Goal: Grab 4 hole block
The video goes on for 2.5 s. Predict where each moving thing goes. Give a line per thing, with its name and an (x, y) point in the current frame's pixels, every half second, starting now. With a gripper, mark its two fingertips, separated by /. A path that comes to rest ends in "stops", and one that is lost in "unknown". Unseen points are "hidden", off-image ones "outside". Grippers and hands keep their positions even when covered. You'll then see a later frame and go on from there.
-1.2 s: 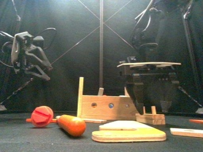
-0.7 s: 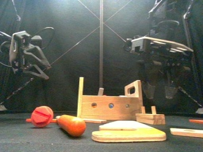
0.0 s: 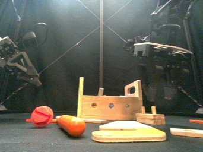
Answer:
right gripper: (152, 101)/(169, 99) (117, 92)/(136, 94) (96, 98)/(115, 103) (93, 111)/(110, 112) (92, 119)/(108, 118) (93, 122)/(106, 121)

